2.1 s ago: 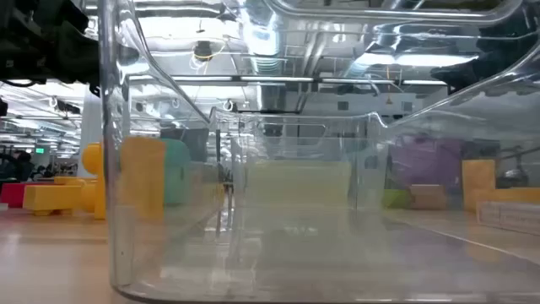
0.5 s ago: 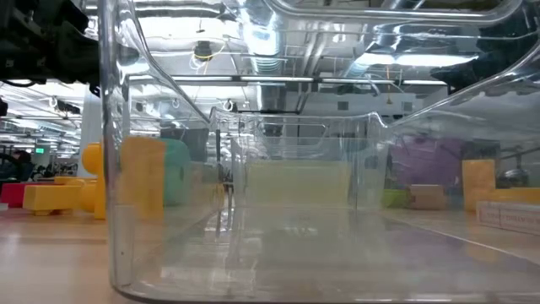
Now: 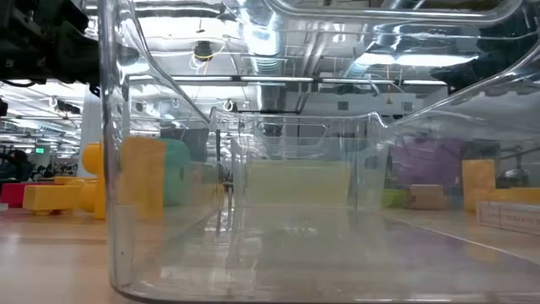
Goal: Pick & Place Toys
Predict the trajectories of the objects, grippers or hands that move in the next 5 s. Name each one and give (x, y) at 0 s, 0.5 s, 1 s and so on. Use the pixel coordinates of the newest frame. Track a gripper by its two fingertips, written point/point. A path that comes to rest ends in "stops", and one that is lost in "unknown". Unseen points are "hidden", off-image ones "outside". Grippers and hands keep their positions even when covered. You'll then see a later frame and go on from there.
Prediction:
robot's left gripper: (130, 56)/(130, 56) (130, 54)/(130, 54) outside outside outside outside outside outside outside outside outside
robot's right gripper: (433, 67)/(433, 67) (429, 44)/(429, 44) outside outside outside outside/(438, 6) (531, 59)/(468, 63) (507, 117)/(457, 109) (517, 155)/(459, 148) (507, 172)/(454, 164) (503, 172)/(463, 166)

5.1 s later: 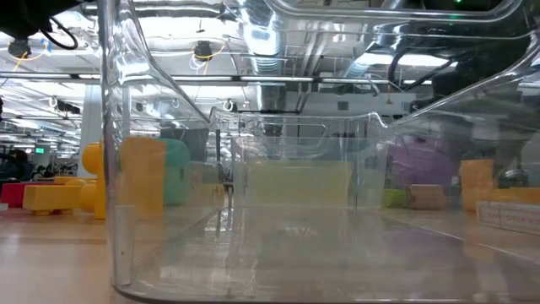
yellow toy block: (478, 185) (422, 135) (366, 85) (325, 96) (306, 135) (307, 155) (307, 161) (307, 167) hidden hidden hidden
robot's right gripper: (501, 171)/(467, 167) (486, 164)/(465, 161) (374, 68)/(368, 66) (326, 85)/(325, 84) (310, 134)/(308, 133) (311, 148)/(309, 147) (312, 156)/(309, 156) (317, 157)/(315, 157) (316, 157)/(314, 156) (319, 157)/(316, 156) (318, 99)/(317, 106)

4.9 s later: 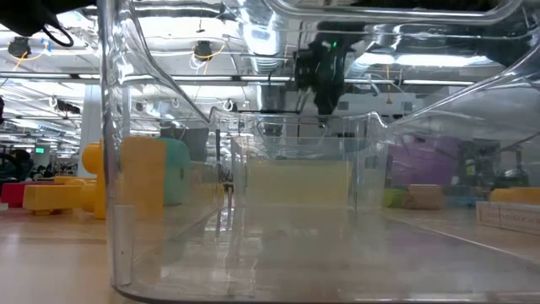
robot's left gripper: outside outside outside outside outside (198, 33)/(210, 34) (192, 100)/(211, 108) (183, 138)/(202, 143) (183, 158)/(200, 164) (185, 162)/(198, 166) (197, 162)/(197, 162)
robot's right gripper: (322, 117)/(321, 121) (308, 16)/(304, 31) outside outside outside outside outside outside outside stops

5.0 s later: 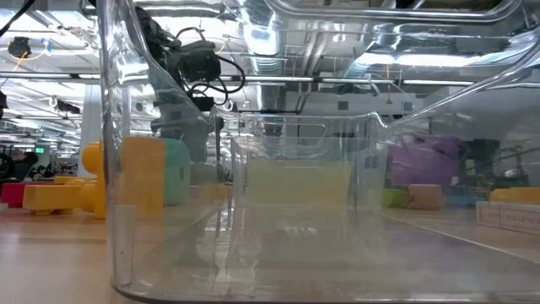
robot's left gripper: (197, 162)/(197, 162) (197, 162)/(197, 162) (204, 159)/(214, 160) (199, 177)/(219, 179) (201, 189)/(221, 193) (196, 193)/(216, 197) (199, 191)/(214, 195) (208, 166)/(225, 166) (206, 169)/(229, 171) (194, 180)/(214, 185) (170, 182)/(184, 191)

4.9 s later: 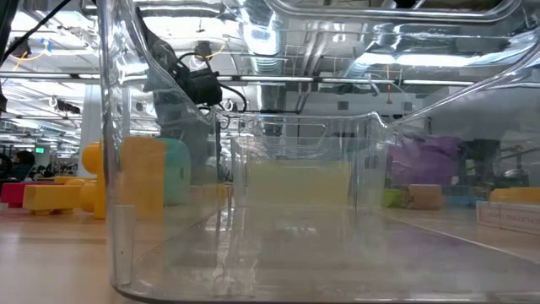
red and white card box: hidden hidden hidden hidden hidden hidden (203, 179) (226, 130) (255, 69) (276, 28) (288, 16)
robot's left gripper: (174, 182)/(190, 191) (174, 157)/(192, 161) (183, 173)/(202, 177) (176, 184)/(200, 188) (179, 185)/(203, 188) (189, 183)/(204, 186) (195, 178)/(198, 179) (210, 129)/(213, 128) (244, 93)/(245, 90) outside outside

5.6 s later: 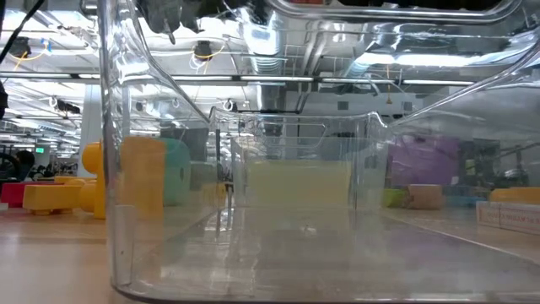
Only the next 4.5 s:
red and white card box: (302, 3) (302, 3) (304, 3) (304, 3) (311, 12) (319, 35) (317, 59) (327, 68) (326, 84) (322, 100)
robot's left gripper: outside outside outside outside outside (237, 18)/(240, 14) (232, 15)/(237, 13) (215, 30)/(221, 26) (211, 26)/(217, 22) (211, 30)/(217, 26)
robot's right gripper: outside outside outside outside outside (331, 48)/(333, 53) (316, 52)/(320, 58) (319, 57)/(327, 61) (331, 83)/(339, 85) (316, 105)/(324, 108)

